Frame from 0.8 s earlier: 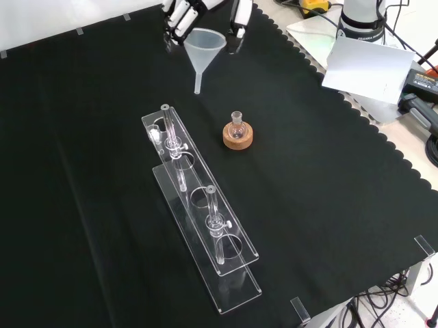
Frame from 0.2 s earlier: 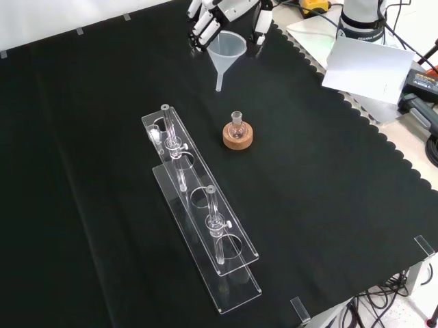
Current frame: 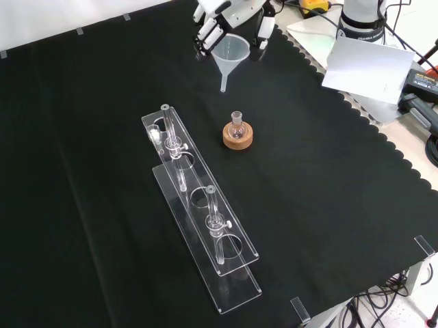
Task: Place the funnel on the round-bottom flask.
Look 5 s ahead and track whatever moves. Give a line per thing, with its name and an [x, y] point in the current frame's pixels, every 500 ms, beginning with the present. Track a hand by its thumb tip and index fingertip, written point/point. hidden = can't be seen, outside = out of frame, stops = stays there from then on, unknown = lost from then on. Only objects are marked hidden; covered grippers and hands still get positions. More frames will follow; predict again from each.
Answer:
translucent plastic funnel: [229, 55] [230, 61] [233, 69] [236, 78] [237, 84] [237, 87] [237, 90] [237, 92] [237, 94] [237, 96] [237, 98]
white five-fingered robot hand: [255, 58]/[205, 57] [254, 64]/[206, 65] [256, 72]/[209, 74] [259, 81]/[213, 83] [260, 86]/[214, 89] [259, 90]/[215, 94] [259, 92]/[215, 97] [259, 94]/[214, 99] [259, 96]/[214, 102] [259, 98]/[214, 104] [258, 100]/[215, 106]

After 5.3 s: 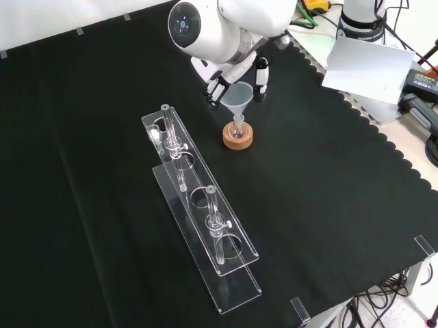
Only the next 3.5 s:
white five-fingered robot hand: [258, 100]/[215, 107] [258, 101]/[215, 108] [258, 102]/[215, 109] [257, 102]/[213, 110] [258, 105]/[213, 111] [264, 107]/[214, 113] [268, 108]/[209, 111] [266, 94]/[205, 95]

